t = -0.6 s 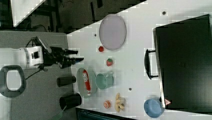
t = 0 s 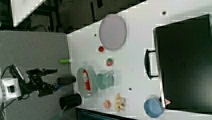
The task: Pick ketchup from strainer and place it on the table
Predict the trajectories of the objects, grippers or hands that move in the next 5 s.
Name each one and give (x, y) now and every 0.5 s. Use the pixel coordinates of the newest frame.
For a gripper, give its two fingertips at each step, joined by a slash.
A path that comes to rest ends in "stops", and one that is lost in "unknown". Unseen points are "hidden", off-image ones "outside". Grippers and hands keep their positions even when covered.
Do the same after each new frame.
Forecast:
red ketchup bottle: (86, 82) (86, 82) (86, 82) (86, 82) (87, 82) (87, 82) (82, 83) (77, 83) (73, 78) (70, 71) (85, 63)
black robot gripper: (57, 71)/(63, 85) (60, 76)/(65, 85) (63, 82)/(67, 84) (68, 85)/(72, 84) (77, 83)/(80, 83) (86, 82)/(88, 81) (83, 83)/(85, 83) (77, 85)/(80, 85) (74, 79)/(77, 79) (71, 72)/(74, 72) (87, 65)/(90, 64)

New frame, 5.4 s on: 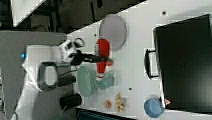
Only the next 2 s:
red ketchup bottle: (102, 57) (120, 63) (124, 67) (126, 70) (127, 72)
black robot gripper: (104, 60)/(108, 59) (121, 66)/(124, 66) (125, 68)/(128, 68) (127, 69)/(130, 69) (128, 70)/(131, 70)

